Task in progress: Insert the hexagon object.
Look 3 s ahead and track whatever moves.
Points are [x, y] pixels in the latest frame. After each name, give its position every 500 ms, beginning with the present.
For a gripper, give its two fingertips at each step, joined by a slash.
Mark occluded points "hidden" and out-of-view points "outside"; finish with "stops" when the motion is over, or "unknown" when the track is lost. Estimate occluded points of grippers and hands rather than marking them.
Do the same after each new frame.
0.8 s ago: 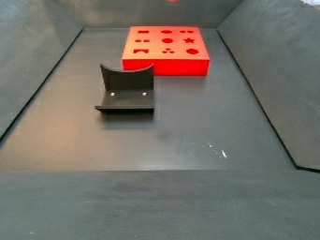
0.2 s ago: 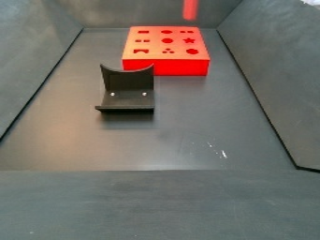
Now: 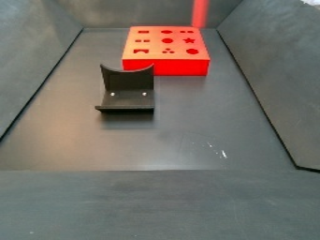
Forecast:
red hexagonal peg: [200, 9] [199, 12] [196, 15] [194, 18] [196, 21] [196, 24] [195, 31]
robot gripper: outside outside outside outside outside [190, 8]/[206, 8] [188, 20]/[205, 19]

